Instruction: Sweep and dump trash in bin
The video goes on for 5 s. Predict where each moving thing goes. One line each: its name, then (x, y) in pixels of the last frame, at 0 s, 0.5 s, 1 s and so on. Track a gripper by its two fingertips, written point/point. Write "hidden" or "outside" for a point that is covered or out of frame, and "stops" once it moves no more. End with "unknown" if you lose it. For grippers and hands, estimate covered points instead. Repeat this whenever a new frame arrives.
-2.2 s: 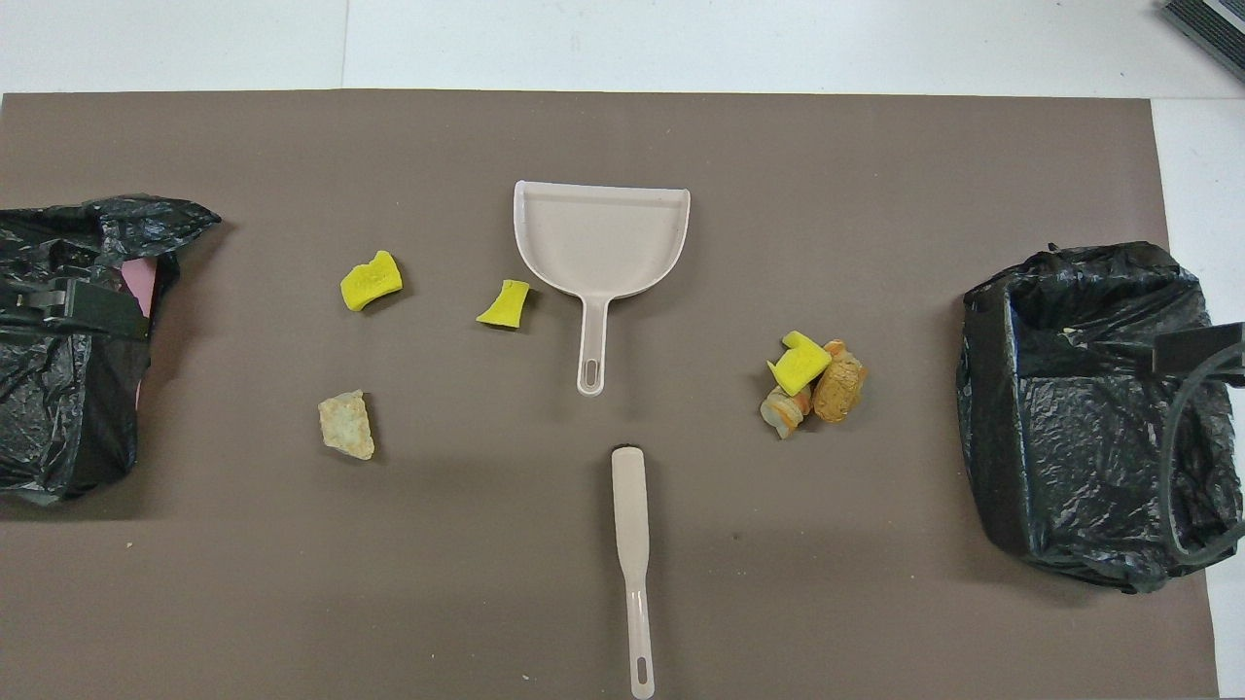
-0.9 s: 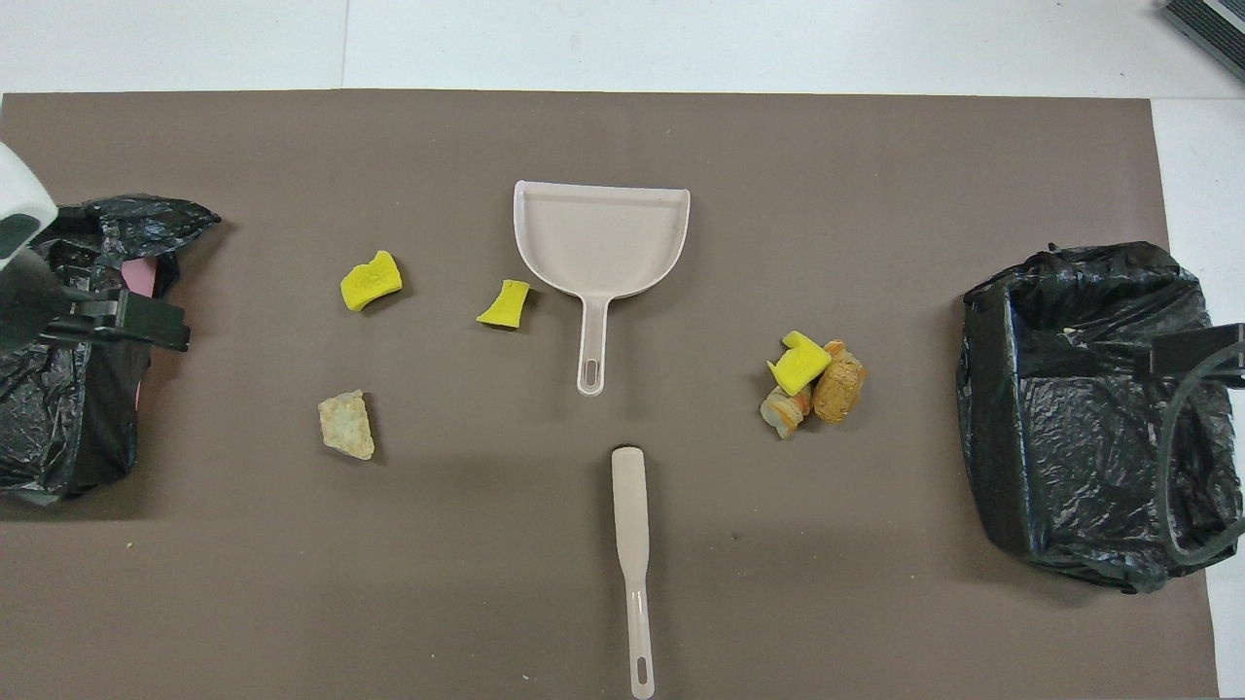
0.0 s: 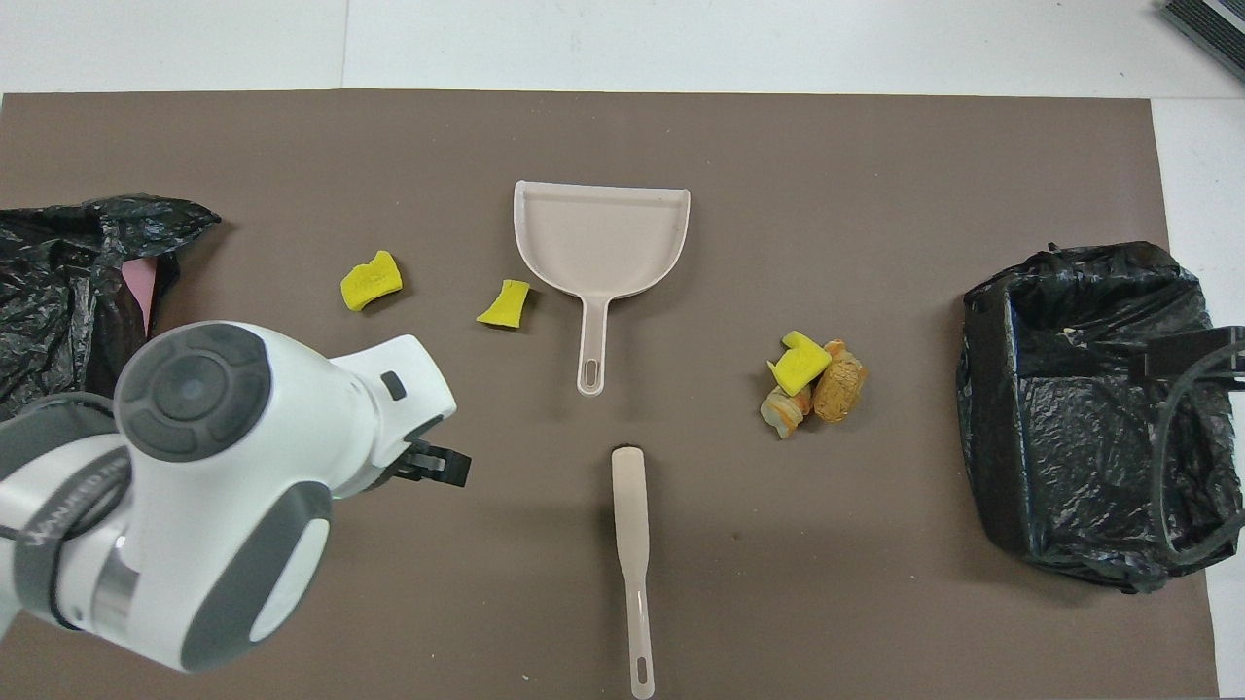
beige hand brush: (632, 564) (632, 564) (632, 564) (632, 564) (630, 564) (585, 568) (489, 519) (352, 429) (297, 440) (304, 448) (353, 423)
pale bread chunk: hidden (346, 424) (346, 424) (346, 424) (346, 424) (346, 424) (346, 424) hidden (344, 424) (349, 418) (392, 409)
robot's left gripper: (438, 463)/(352, 443) (580, 544)/(500, 528) (664, 612)/(586, 602) (668, 603)/(595, 594) (649, 597)/(617, 593) (603, 602)/(581, 601) (514, 548)/(492, 550) (360, 455)/(338, 454) (299, 472)/(276, 475) (323, 470)/(301, 475) (350, 442)/(329, 443)
robot's right gripper: outside/(1146, 372) outside/(1148, 374) outside/(1155, 374) outside/(1153, 378) outside/(1148, 381) outside/(1141, 383) (1042, 334)/(939, 321) (835, 316)/(749, 296) (661, 333)/(588, 320) (641, 328)/(572, 319) (624, 337)/(577, 335)

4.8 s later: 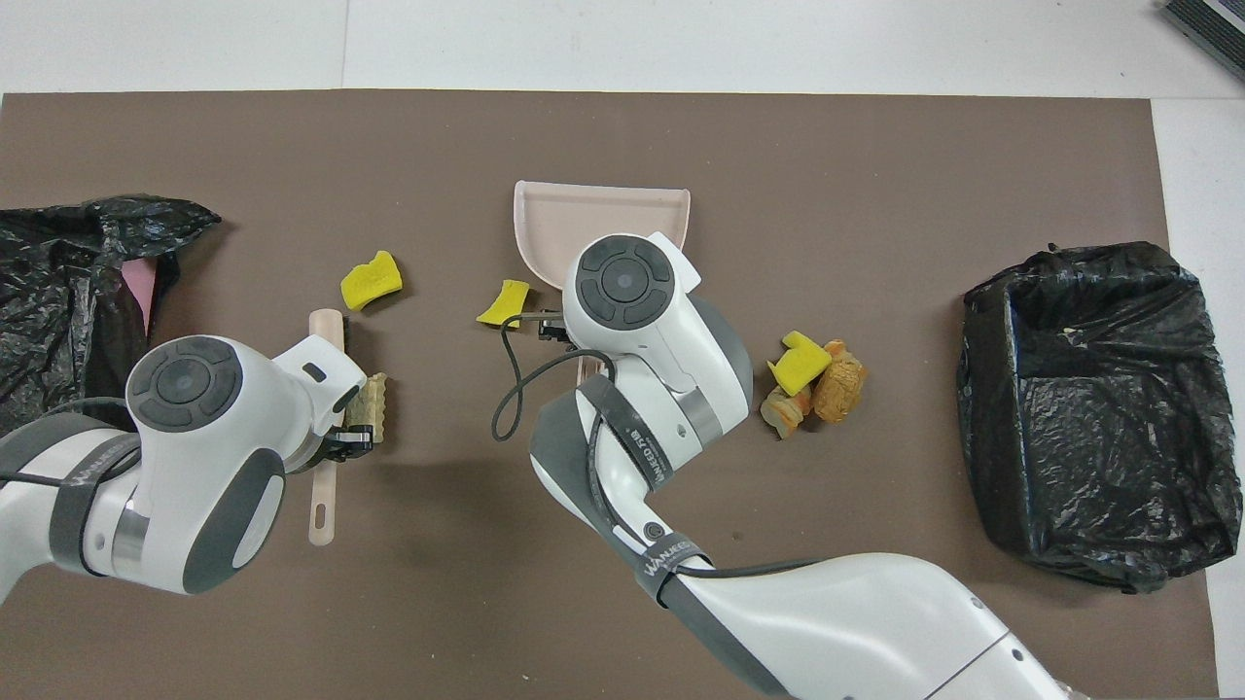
beige dustpan: (601, 268) (586, 245) (613, 222) (648, 291) (638, 377) (608, 377) (605, 373) (604, 373) (603, 373) (609, 368) (615, 362)
beige hand brush: (325, 424) (399, 421) (427, 397) (382, 356) (328, 320) (385, 342) (493, 406) (488, 390) (462, 404) (469, 443) (489, 451)
yellow sponge chunk: (372, 280) (384, 276) (389, 274) (390, 274) (391, 274) (440, 293) (553, 360) (567, 355) (572, 350) (578, 344) (586, 338)
small yellow-green sponge wedge: (504, 303) (504, 303) (504, 303) (504, 303) (504, 303) (504, 303) (594, 328) (597, 319) (597, 314) (604, 309) (612, 303)
pale bread chunk: (364, 408) (440, 410) (482, 410) (484, 410) (484, 410) (484, 410) (520, 420) (531, 408) (534, 408) (546, 404) (572, 395)
robot's left gripper: (339, 449)/(317, 450) (405, 445)/(385, 444) (441, 425)/(420, 425) (372, 380)/(351, 378) (324, 351)/(305, 346) (374, 369)/(356, 361) (480, 434)/(464, 424) (519, 439)/(502, 431) (452, 430)/(433, 425) (453, 471)/(434, 468) (519, 488)/(499, 486)
robot's right gripper: (635, 336)/(568, 332) (612, 336)/(588, 336) (691, 286)/(671, 300) (759, 331)/(750, 355) (742, 376)/(739, 400) (709, 387)/(703, 410) (704, 388)/(697, 411) (704, 388)/(697, 412) (704, 388)/(697, 412) (713, 381)/(705, 404) (714, 380)/(707, 404)

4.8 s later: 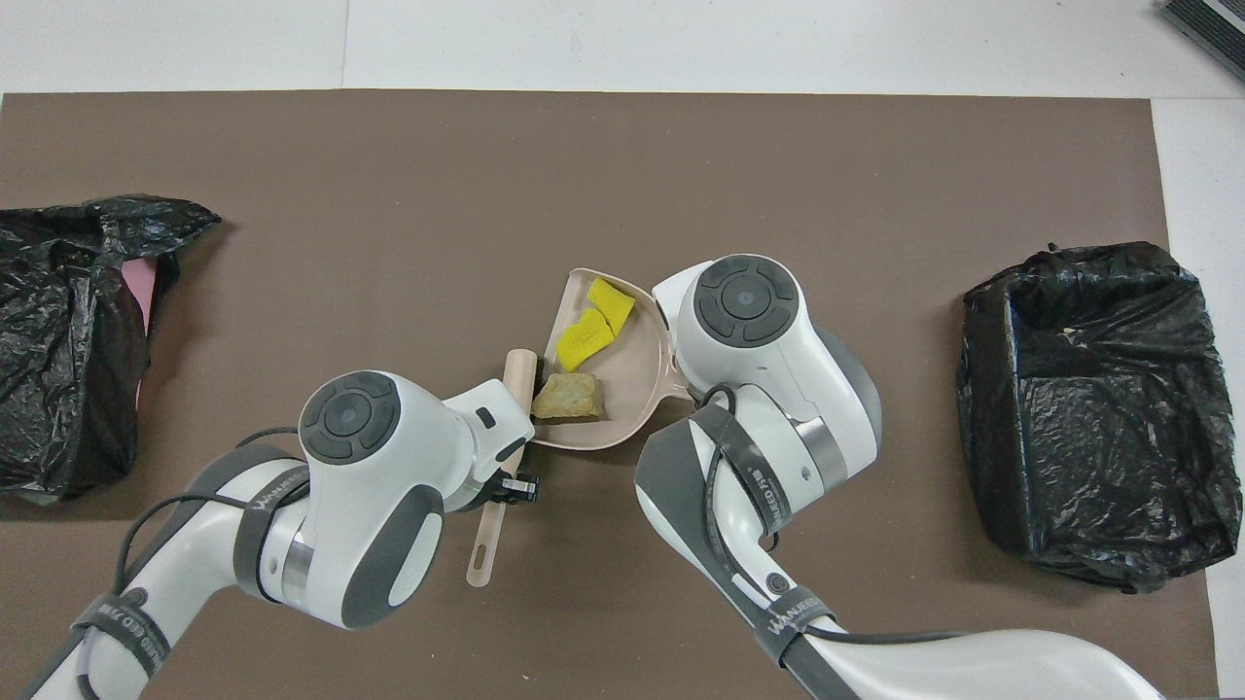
beige dustpan: (615, 364) (616, 359) (720, 287) (963, 294) (1129, 386) (1199, 468) (1206, 486) (1228, 487) (1229, 478) (1228, 486) (1219, 498)
beige hand brush: (504, 465) (463, 428) (465, 437) (537, 498) (569, 541) (582, 564) stops
yellow sponge chunk: (584, 340) (589, 334) (693, 263) (898, 272) (1061, 361) (1115, 437) (1094, 443) (1104, 432) stops
small yellow-green sponge wedge: (611, 305) (614, 300) (730, 225) (937, 227) (1093, 317) (1150, 396) (1150, 417) (1186, 432) (1204, 437) (1160, 450) hidden
pale bread chunk: (568, 397) (578, 393) (675, 330) (884, 343) (1059, 428) (1116, 497) (1085, 500) stops
robot's left gripper: (511, 490)/(492, 488) (484, 459)/(465, 459) (466, 458)/(446, 459) (555, 522)/(534, 524) (600, 586)/(579, 589) (612, 558)/(547, 570) (523, 432)/(447, 448) (379, 354)/(295, 351) (232, 321)/(140, 318) (139, 331)/(34, 333) (116, 340)/(5, 344)
robot's right gripper: (714, 380)/(707, 404) (715, 379)/(708, 402) (838, 327)/(826, 352) (1105, 343)/(1093, 371) outside outside outside outside outside outside outside

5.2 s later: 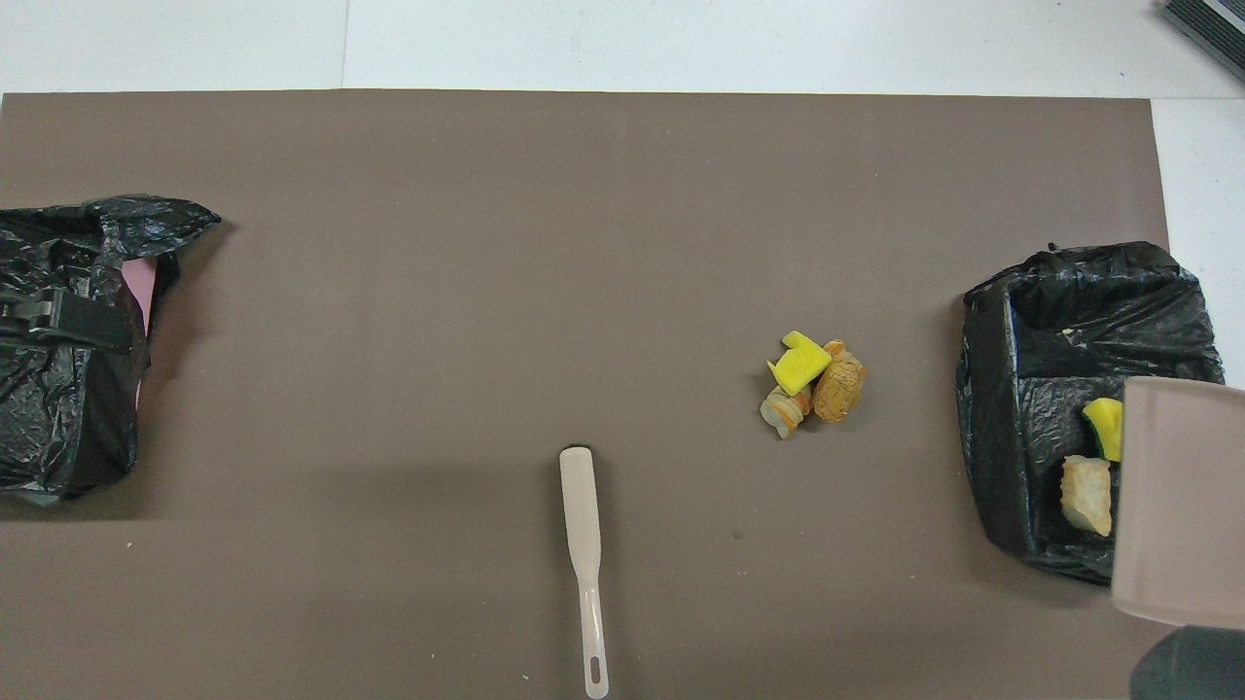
beige dustpan: (1216, 502) (1013, 434) (871, 366) (683, 278) (602, 255) (562, 272) (562, 272) (562, 272) (562, 272) (559, 272) (510, 236)
beige hand brush: (582, 564) (582, 564) (582, 564) (582, 564) (582, 564) (582, 564) (582, 564) (582, 564) (582, 564) (585, 564) (615, 547)
robot's left gripper: (118, 342)/(7, 346) (124, 342)/(13, 345) (145, 342)/(35, 342) (221, 331)/(117, 322) (280, 306)/(184, 294) (344, 292)/(258, 280) (418, 278)/(341, 270) (507, 295)/(432, 295) (602, 340)/(530, 342) (584, 338)/(545, 339) (525, 306)/(500, 305)
robot's right gripper: outside (1181, 537)/(1157, 568) (932, 448)/(901, 464) (676, 346)/(647, 350) (570, 343)/(546, 343) (593, 340)/(552, 342) (637, 396)/(556, 399) (636, 557)/(556, 568) (635, 603)/(562, 621) (623, 614)/(575, 626) (625, 599)/(604, 604)

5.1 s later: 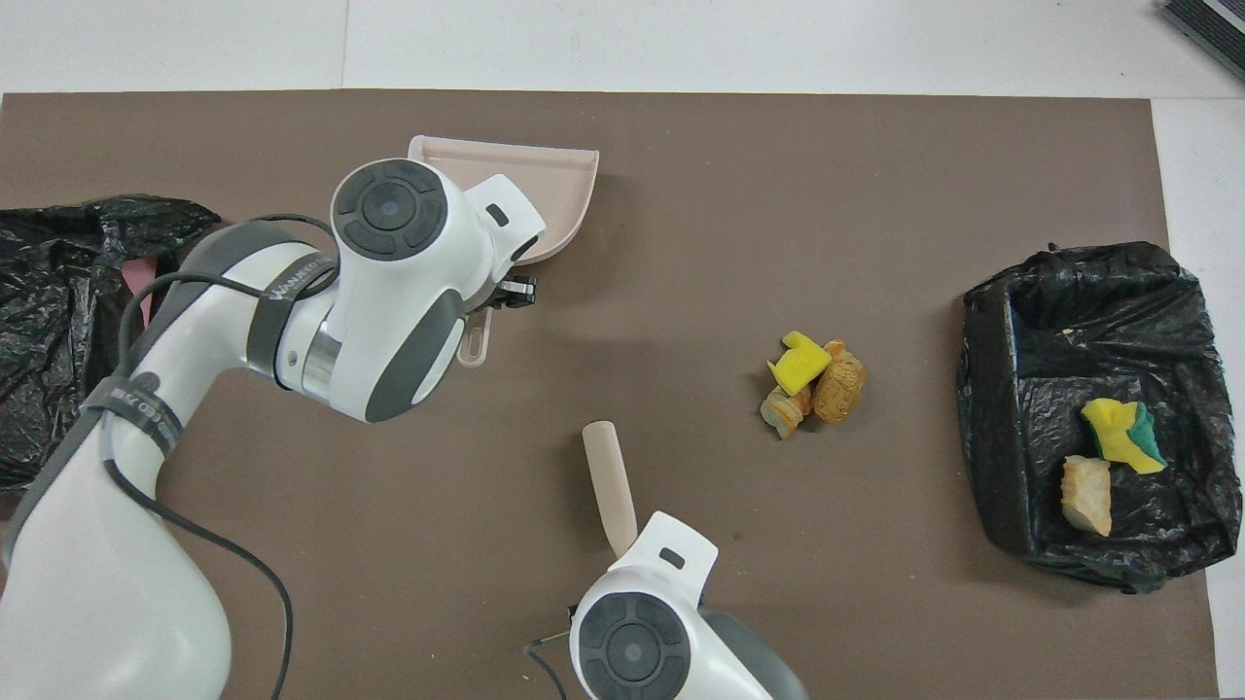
beige dustpan: (498, 227) (481, 231) (483, 257) (522, 340) (576, 394) (594, 403) (595, 397) (586, 376) (519, 331) (500, 338) (538, 372)
beige hand brush: (622, 542) (727, 500) (876, 431) (917, 416) (840, 445) (774, 457) (714, 460) (740, 463) (752, 539) (739, 505) (714, 487)
L-shaped yellow sponge piece: (798, 362) (798, 362) (798, 362) (798, 362) (750, 367) (683, 364) (617, 355) (583, 335) (519, 288) (505, 293) (534, 328)
brown fried nugget: (838, 389) (838, 389) (838, 389) (838, 389) (793, 400) (720, 420) (639, 443) (601, 434) (532, 389) (511, 396) (544, 431)
striped bread roll piece: (817, 373) (817, 373) (817, 373) (817, 373) (779, 384) (717, 397) (653, 407) (623, 395) (560, 350) (542, 357) (567, 391)
crusty bread slice: (784, 410) (784, 410) (784, 410) (784, 410) (756, 428) (717, 443) (679, 451) (667, 436) (637, 397) (660, 398) (658, 395)
robot's left gripper: (500, 298)/(475, 295) (448, 311)/(424, 303) (394, 324)/(380, 303) (429, 361)/(427, 336) (502, 422)/(500, 398) (510, 431)/(508, 407) (515, 422)/(513, 398) (480, 379)/(478, 355) (413, 341)/(412, 317) (404, 346)/(404, 322) (445, 388)/(444, 364)
robot's right gripper: (645, 593)/(624, 598) (794, 528)/(771, 530) (960, 457)/(937, 459) (933, 463)/(912, 466) (866, 487)/(846, 490) (772, 514)/(753, 517) (708, 521)/(689, 523) (809, 548)/(785, 550) (739, 627)/(715, 629) (764, 558)/(742, 560) (738, 539)/(718, 542)

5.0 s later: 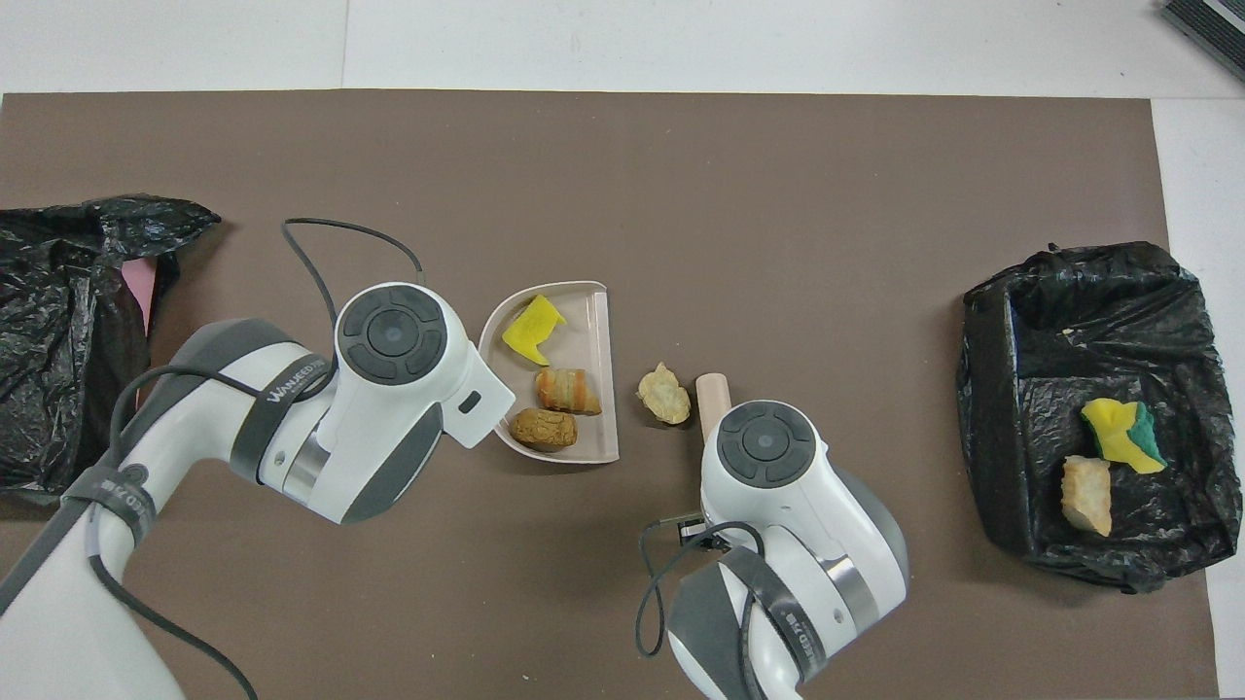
beige dustpan: (537, 371) (547, 383) (544, 379) (513, 349) (396, 299) (263, 298) (106, 331) (42, 345) (4, 340) hidden hidden
beige hand brush: (722, 486) (638, 498) (640, 499) (672, 511) (648, 561) (651, 572) stops
L-shaped yellow sponge piece: (533, 327) (545, 336) (542, 333) (510, 306) (405, 254) (283, 246) (118, 275) (58, 290) hidden hidden hidden
brown fried nugget: (543, 430) (558, 439) (555, 436) (520, 408) (398, 361) (264, 359) (92, 392) (31, 408) hidden (2, 414) (6, 412)
striped bread roll piece: (568, 391) (560, 397) (553, 394) (515, 367) (401, 320) (272, 315) (99, 345) (37, 360) hidden (30, 366) (60, 367)
crusty bread slice: (663, 395) (601, 395) (594, 392) (557, 364) (443, 317) (323, 318) (155, 351) (93, 366) hidden hidden (21, 319)
robot's left gripper: (440, 385)/(440, 360) (458, 396)/(456, 371) (443, 381)/(442, 358) (399, 355)/(399, 331) (287, 306)/(289, 281) (114, 291)/(119, 263) outside outside outside outside outside
robot's right gripper: (746, 538)/(727, 541) (639, 555)/(620, 555) (688, 557)/(667, 560) (711, 589)/(689, 589) (661, 621)/(640, 620) (664, 631)/(640, 631) (675, 597)/(600, 598) (729, 477)/(649, 470) (836, 395)/(750, 386) (1055, 322)/(958, 315) outside/(1142, 321)

